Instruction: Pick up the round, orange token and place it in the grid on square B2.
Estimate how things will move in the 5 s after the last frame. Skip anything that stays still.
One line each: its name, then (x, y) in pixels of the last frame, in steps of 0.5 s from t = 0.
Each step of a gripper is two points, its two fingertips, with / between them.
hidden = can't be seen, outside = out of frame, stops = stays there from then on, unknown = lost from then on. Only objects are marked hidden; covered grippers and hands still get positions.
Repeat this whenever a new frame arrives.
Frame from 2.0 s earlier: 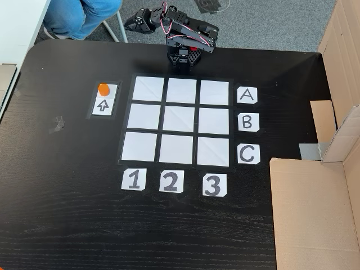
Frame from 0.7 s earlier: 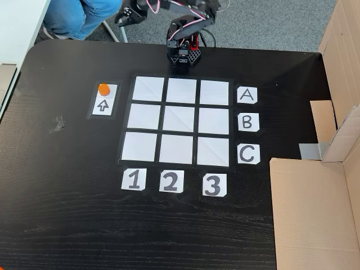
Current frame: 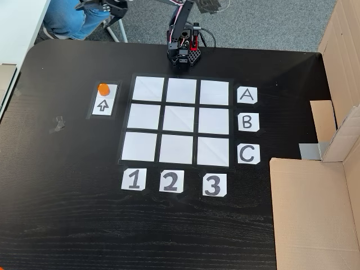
round orange token: (103, 89) (103, 89) (103, 89) (103, 89) (103, 89) (103, 89) (103, 89) (105, 89) (101, 81) (119, 79) (152, 87)
gripper: (103, 26)/(77, 18) (99, 50)/(71, 47) (104, 69)/(76, 69) (109, 77)/(81, 79) (113, 81)/(84, 87) (110, 84)/(82, 91) (109, 86)/(83, 94) (110, 89)/(104, 91) (104, 81)/(98, 83) (116, 77)/(111, 79) (160, 87)/(157, 90)

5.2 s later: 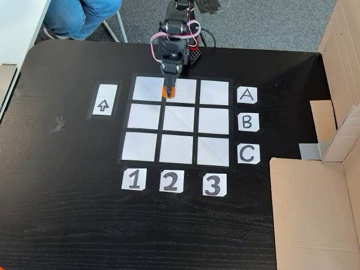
round orange token: (168, 92) (175, 104) (177, 111) stops
gripper: (171, 92)/(169, 95) (178, 102)/(176, 107) (179, 108)/(177, 114) (179, 111)/(177, 116) (180, 110)/(171, 128) (181, 100)/(168, 123) (152, 82)/(132, 87) (113, 27)/(106, 18) (125, 26)/(125, 26) stops

